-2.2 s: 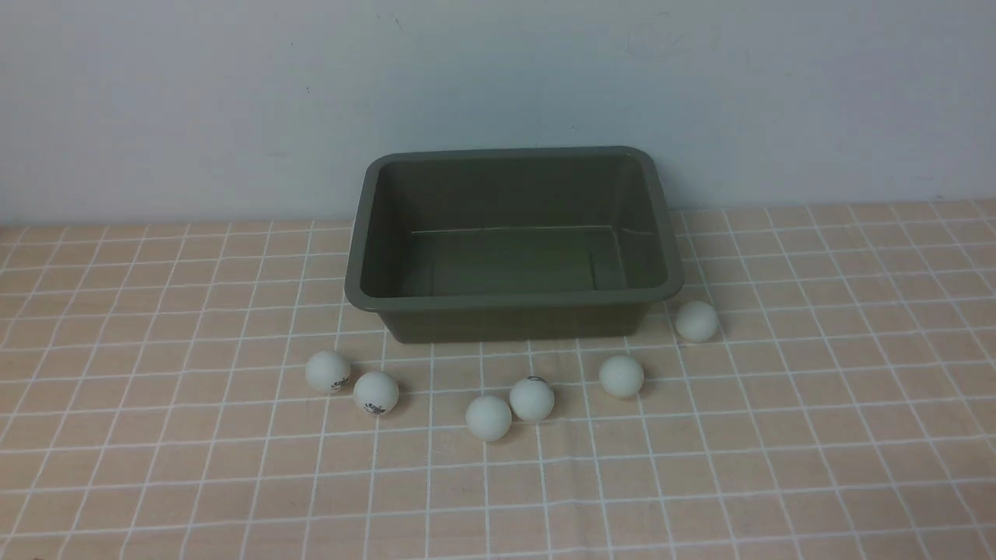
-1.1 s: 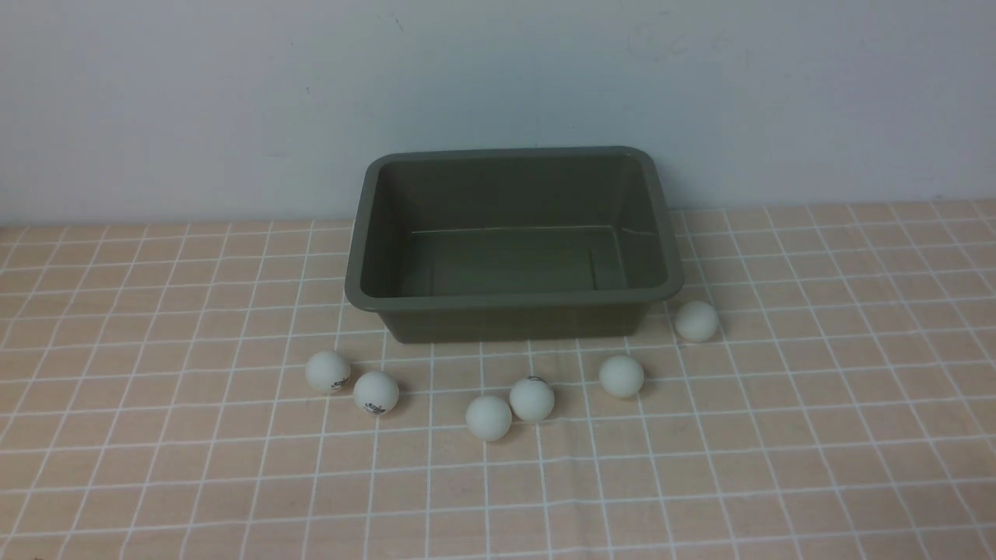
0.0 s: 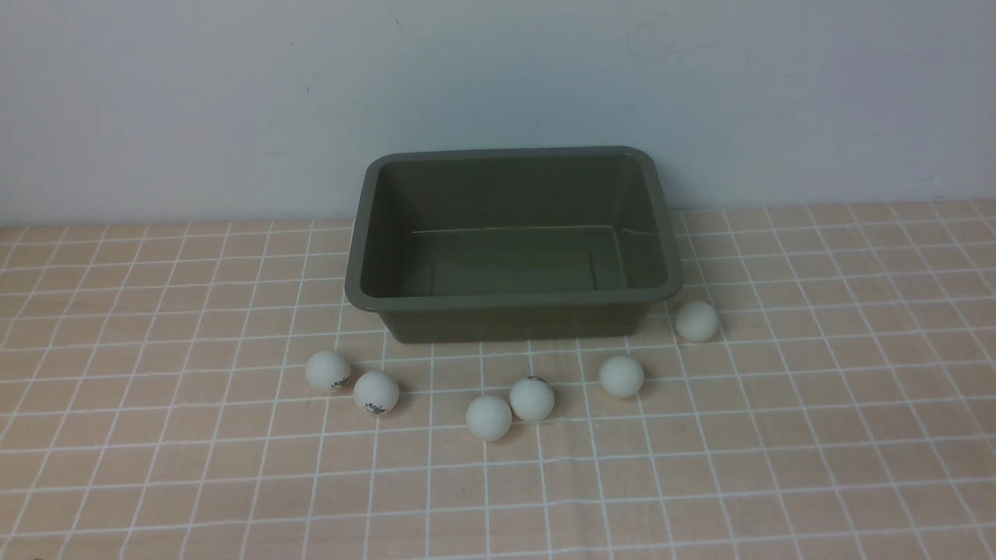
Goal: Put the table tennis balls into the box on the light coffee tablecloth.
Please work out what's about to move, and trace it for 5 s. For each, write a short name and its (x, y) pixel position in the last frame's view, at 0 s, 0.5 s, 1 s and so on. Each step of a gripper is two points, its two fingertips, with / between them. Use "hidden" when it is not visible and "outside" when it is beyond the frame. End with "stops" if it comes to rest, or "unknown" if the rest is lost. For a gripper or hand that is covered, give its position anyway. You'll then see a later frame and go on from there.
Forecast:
robot's left gripper: outside outside outside (56, 537)/(73, 532) (64, 536)/(79, 529) (75, 514)/(84, 506) (42, 435)/(65, 440) (92, 410)/(115, 419) (109, 382)/(149, 398) (111, 373)/(158, 390) (111, 372)/(158, 391)
robot's right gripper: outside outside outside outside outside outside outside (955, 464)/outside (884, 367)/(914, 340) (770, 309)/(791, 284) (705, 286)/(742, 262)

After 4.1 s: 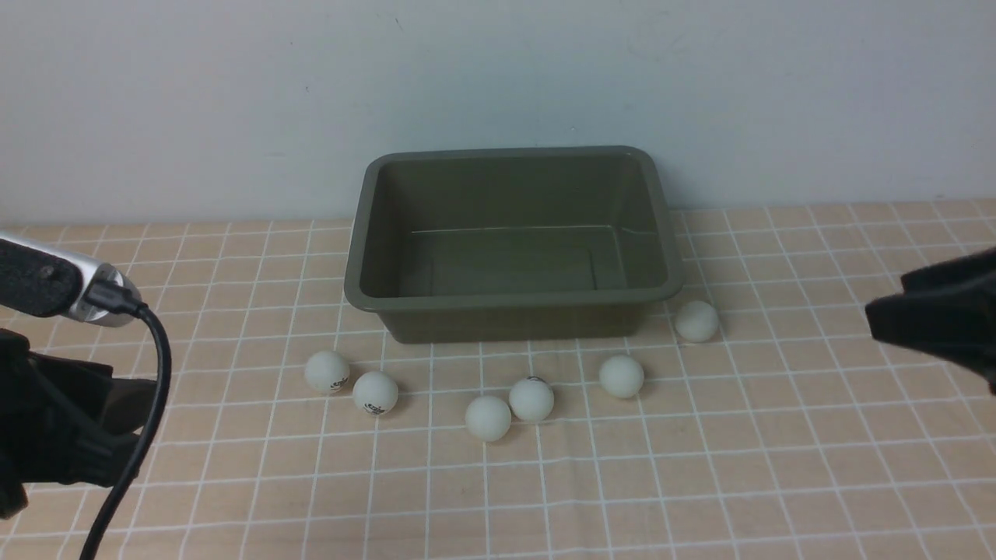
white table tennis ball: (697, 322) (697, 322) (697, 322) (697, 322) hidden hidden (605, 143) (606, 183) (608, 233) (601, 254) (602, 257)
robot's right gripper: (870, 316)/(899, 294) (753, 302)/(777, 279) (707, 294)/(743, 269) (694, 316)/(727, 290) (680, 336)/(710, 313) (719, 223)/(747, 206) (592, 156)/(616, 141) (586, 175)/(617, 156) (680, 24)/outside (736, 33)/(774, 20) (790, 192)/(830, 181)

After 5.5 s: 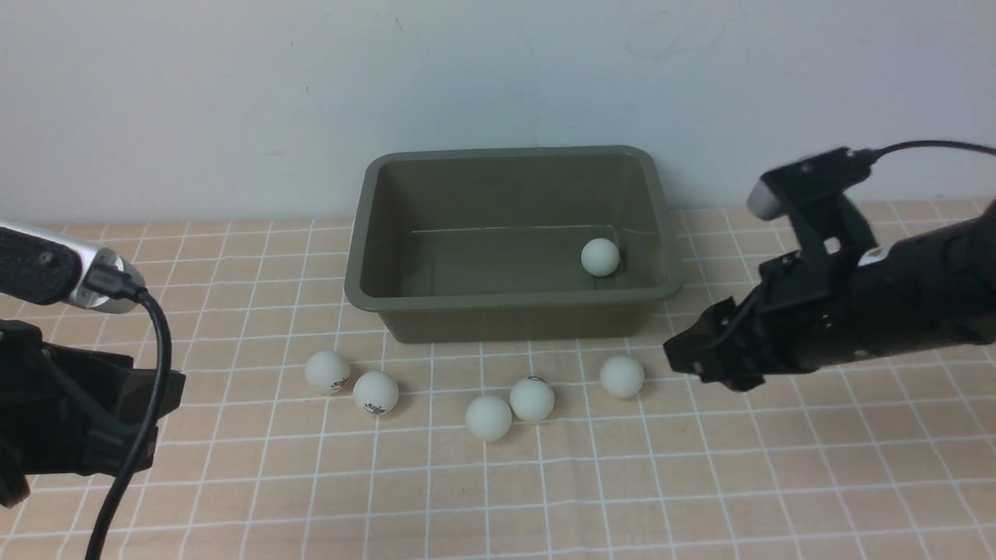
white table tennis ball: (621, 376) hidden hidden hidden hidden (608, 240) (565, 282) (532, 264) (499, 245) (473, 231) (474, 233)
robot's left gripper: (134, 373)/(180, 389) (135, 373)/(180, 390) (135, 373)/(180, 390) (135, 373)/(180, 390) (135, 373)/(180, 390) (135, 372)/(180, 389) (138, 358)/(183, 373) (171, 291)/(209, 305) (203, 308)/(234, 326) (260, 300)/(294, 315) (317, 338)/(346, 357)
robot's right gripper: (677, 353)/(710, 338) (628, 391)/(682, 376) (587, 368)/(640, 357) (607, 370)/(640, 362) (673, 291)/(704, 278) (582, 201)/(608, 195) (593, 115)/(639, 95) (669, 59)/(720, 34) outside (796, 93)/(868, 53) (791, 115)/(862, 77)

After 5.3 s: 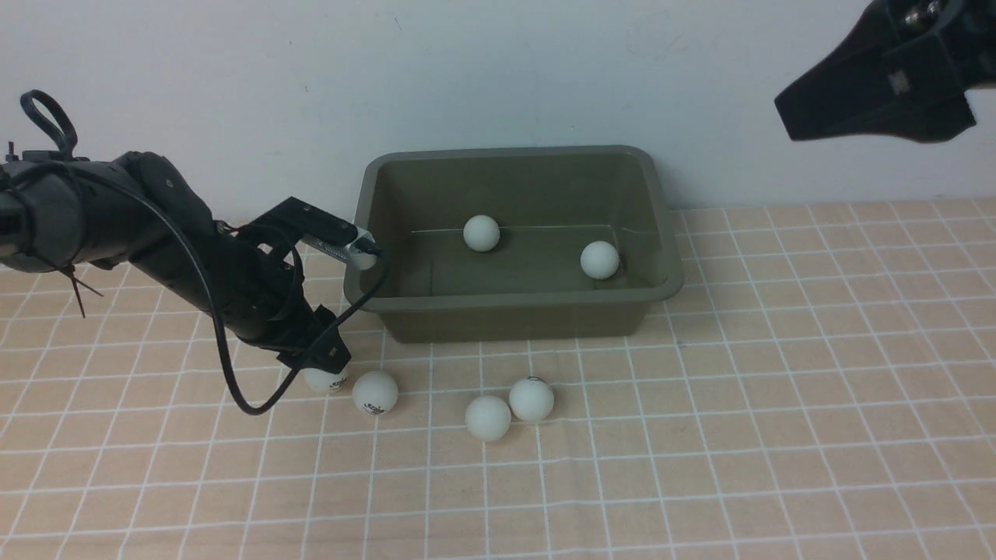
white table tennis ball: (327, 372) (323, 377) (358, 355) (408, 324) (451, 304) (477, 308) (479, 308) (464, 308) (452, 308) stops
white table tennis ball: (375, 394) (375, 394) (375, 394) (375, 394) (375, 394) (375, 394) (375, 394) (375, 394) (375, 394) hidden (413, 257)
robot's left gripper: (311, 344)/(341, 363) (312, 369)/(334, 385) (307, 265)/(332, 281) (399, 219)/(417, 238) (320, 120)/(346, 130) (235, 117)/(235, 117) (301, 391)/(306, 394) (325, 384)/(368, 401) (361, 370)/(401, 384) (370, 379)/(400, 394) (397, 216)/(431, 231)

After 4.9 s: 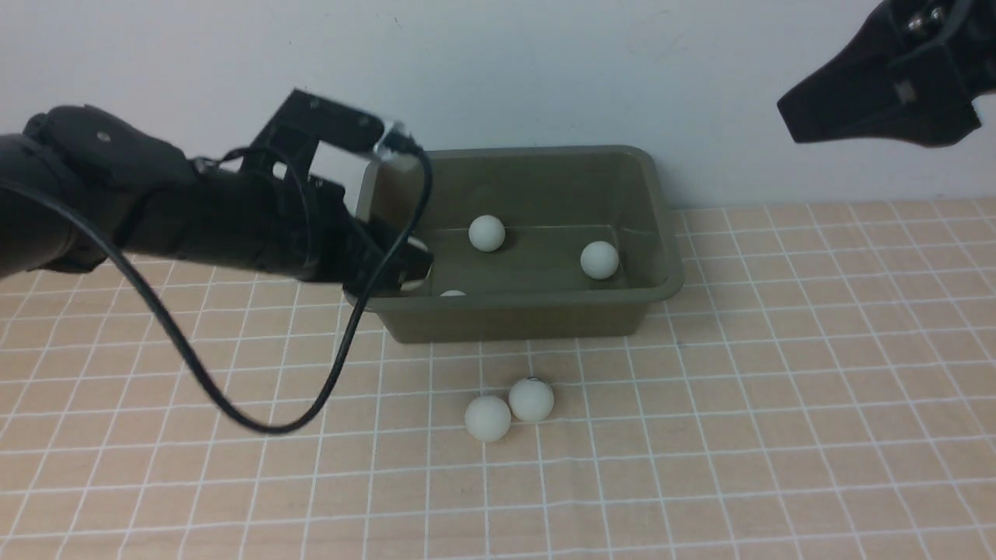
white table tennis ball: (453, 308) (453, 308) (461, 309) (459, 310) hidden hidden hidden (458, 308) (458, 308) hidden (481, 311)
white table tennis ball: (408, 266) (447, 198) (452, 223) hidden hidden (461, 227) (461, 227) hidden (461, 227) stops
white table tennis ball: (489, 417) (489, 417) (489, 417) (489, 417) (489, 417) (489, 417) hidden (559, 261) hidden (414, 271) (417, 247)
robot's left gripper: (391, 247)/(425, 264) (433, 179)/(465, 194) (414, 49)/(438, 55) (401, 235)/(405, 235) (464, 428)/(482, 437) (459, 396)/(498, 420) (485, 410)/(511, 443) (537, 313)/(563, 345) (448, 204)/(478, 222) (419, 133)/(458, 150) (495, 194)/(523, 195)
robot's right gripper: (792, 117)/(860, 75) (792, 118)/(860, 75) (792, 118)/(860, 75) (793, 118)/(860, 74) (793, 118)/(860, 74) (792, 117)/(860, 74) (793, 116)/(859, 75) (791, 114)/(857, 74) (776, 128)/(839, 88) (775, 128)/(839, 89) (773, 117)/(837, 78)

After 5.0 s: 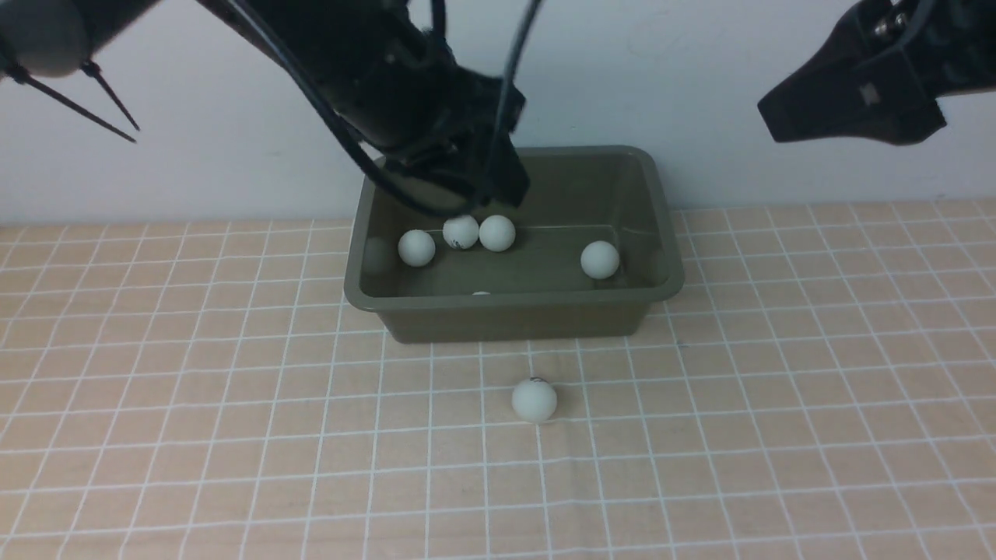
white table tennis ball: (481, 311) hidden hidden hidden (472, 306) (467, 306) (459, 308) stops
white table tennis ball: (534, 400) hidden hidden hidden hidden (394, 241) (498, 267) (574, 273) (583, 270) (564, 267) (543, 264)
robot's left gripper: (495, 194)/(523, 195) (502, 415)/(527, 438) (521, 366)/(560, 408) (527, 381)/(553, 416) (558, 206)/(589, 241) (389, 177)/(427, 201) (374, 24)/(430, 62) outside outside outside outside
robot's right gripper: (773, 117)/(837, 78) (777, 127)/(840, 86) (770, 131)/(833, 92) (768, 132)/(831, 94) (768, 132)/(831, 94) (769, 133)/(832, 94) (767, 123)/(830, 84) outside outside outside (983, 433)/outside

